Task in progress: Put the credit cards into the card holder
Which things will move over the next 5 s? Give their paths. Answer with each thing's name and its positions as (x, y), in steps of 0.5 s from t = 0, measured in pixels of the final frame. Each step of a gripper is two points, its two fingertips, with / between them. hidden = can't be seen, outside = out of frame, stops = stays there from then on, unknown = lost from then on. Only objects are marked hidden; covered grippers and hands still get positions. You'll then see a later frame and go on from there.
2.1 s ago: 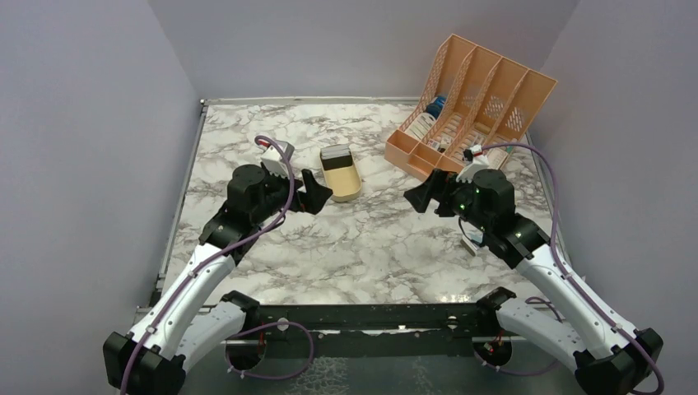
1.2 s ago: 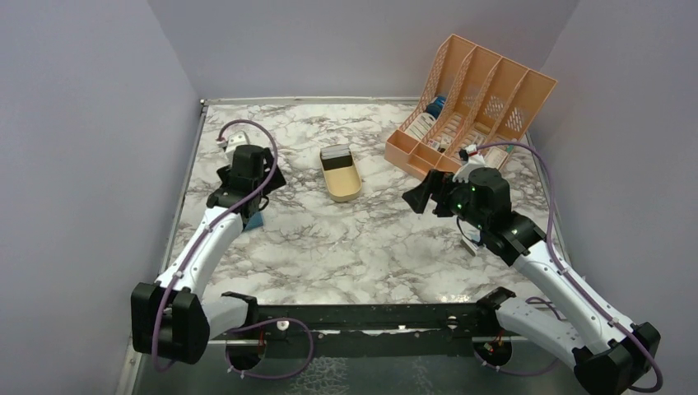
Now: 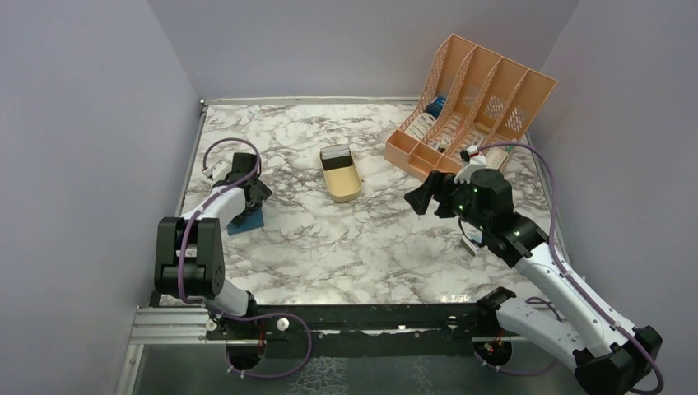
blue card holder: (244, 220) (289, 223) (326, 237) (327, 236) (329, 236) (336, 231) (344, 233) (352, 238) stops
robot's left gripper: (244, 218)/(263, 199) (288, 221)/(311, 208) (324, 232)/(346, 226) (299, 241)/(311, 234) (300, 241)/(311, 233) (318, 233)/(318, 233) (331, 227)/(331, 227) (335, 231)/(335, 231) stops
robot's right gripper: (407, 194)/(434, 195) (410, 190)/(439, 191) (413, 192)/(442, 194) (411, 193)/(440, 196) (403, 200)/(428, 200) (392, 218)/(404, 218) (366, 226)/(374, 222) (352, 229)/(359, 224) (348, 235)/(355, 229) (353, 231)/(354, 229) (361, 233)/(363, 231)

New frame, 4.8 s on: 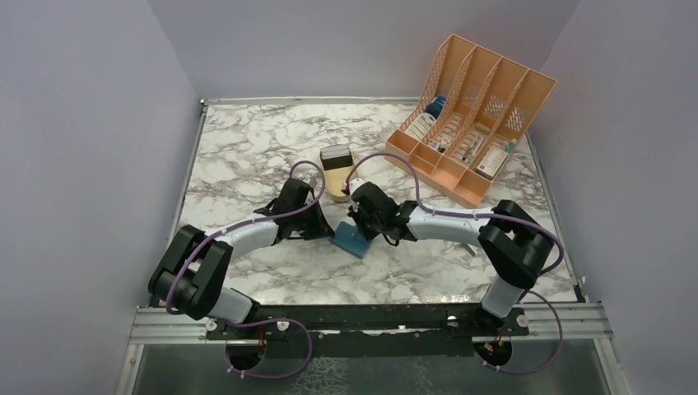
robot's left gripper: (334, 233)/(334, 233) (335, 233)/(335, 233) (336, 233)/(336, 233) (337, 232)/(337, 232) (337, 234)/(337, 234) (336, 236)/(342, 233) (337, 239)/(348, 234) (341, 240)/(347, 236) (345, 237)/(345, 237) (343, 238)/(343, 238) (332, 221)/(343, 217)

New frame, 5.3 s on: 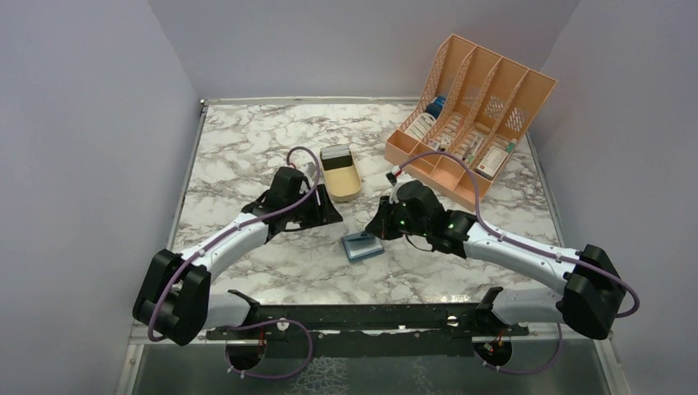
blue card holder: (362, 245) (374, 225) (378, 232) (367, 248) (373, 233) (379, 228) (375, 239) (371, 251) (367, 261) stops
robot's left gripper: (330, 222)/(342, 218) (330, 236)/(341, 232) (337, 235)/(346, 231) (342, 239)/(348, 236) (344, 241)/(351, 239) (346, 241)/(354, 239) (355, 240)/(359, 238) (346, 242)/(355, 239) (341, 251)/(351, 247) (344, 253)/(356, 247) (347, 257)/(359, 251)
robot's right gripper: (367, 228)/(368, 228) (380, 212)/(381, 212) (385, 212)/(386, 212) (378, 239)/(379, 239) (375, 218)/(376, 219) (379, 215)/(379, 216) (371, 247)/(371, 248) (373, 242)/(374, 243) (378, 242)/(379, 242) stops

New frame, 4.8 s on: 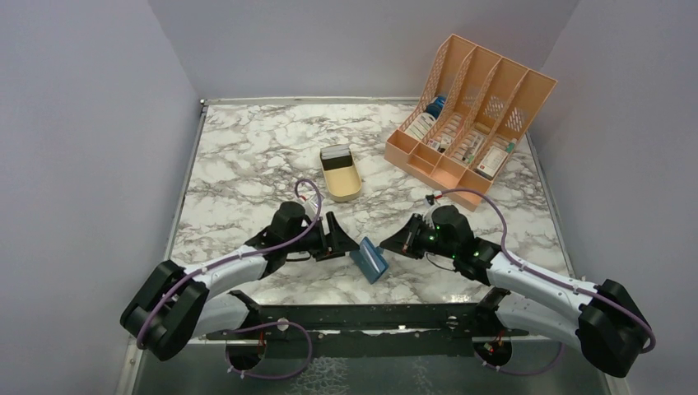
robot's left gripper: (347, 253)/(359, 247) (352, 254)/(365, 248) (360, 249)/(363, 248) (359, 243)/(359, 243) (351, 246)/(351, 246) (347, 245)/(347, 245) stops
robot's right gripper: (381, 244)/(382, 245) (380, 244)/(381, 245) (385, 246)/(389, 248) (383, 233)/(396, 234) (384, 250)/(390, 251) (387, 256)/(395, 256) (385, 255)/(397, 256) (385, 248)/(394, 249) (364, 257)/(377, 257) (370, 254)/(387, 255) (371, 254)/(389, 256)

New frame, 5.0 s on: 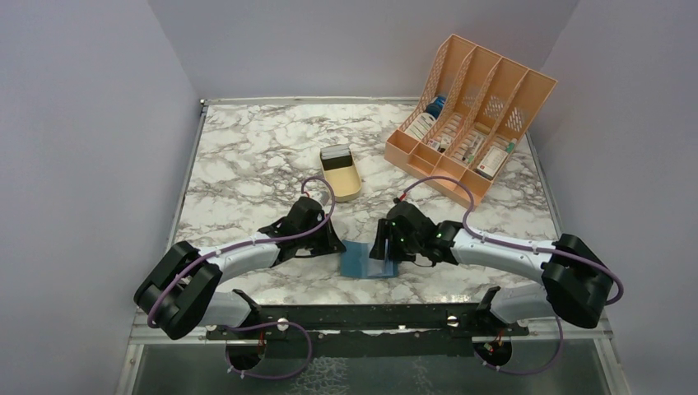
robot's left gripper: (345, 249)/(345, 249) (345, 249)/(345, 249) (345, 250)/(345, 250) (345, 250)/(345, 250) (345, 250)/(345, 250) (345, 250)/(345, 250) (346, 250)/(346, 250) (348, 250)/(348, 250) (322, 217)/(330, 213) (311, 152)/(324, 153) (321, 141)/(332, 148)
robot's right gripper: (371, 254)/(389, 256) (368, 253)/(385, 254) (365, 253)/(381, 254) (360, 252)/(375, 253) (357, 253)/(372, 254) (372, 253)/(381, 253) (381, 250)/(390, 249) (365, 254)/(385, 252) (361, 258)/(383, 255) stops

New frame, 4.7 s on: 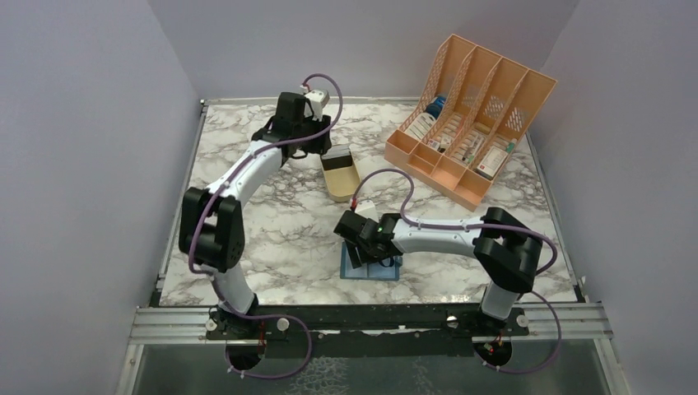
black credit card: (337, 163) (337, 163) (337, 163) (337, 163) (337, 162) (337, 161) (337, 160) (337, 161) (342, 189) (350, 241) (351, 260)
robot's left gripper: (318, 143)/(329, 146) (325, 141)/(336, 149) (337, 149)/(344, 160) (335, 149)/(340, 158) (337, 151)/(340, 155) (339, 152)/(339, 152) (341, 148)/(341, 148) (339, 136)/(339, 136) (340, 188)/(340, 188) (347, 239)/(347, 239) (348, 253)/(348, 253)
robot's right gripper: (359, 260)/(382, 253) (359, 260)/(382, 253) (359, 260)/(382, 254) (359, 260)/(382, 254) (359, 260)/(382, 254) (359, 260)/(382, 253) (362, 262)/(384, 255) (365, 260)/(385, 254) (365, 251)/(372, 249) stops

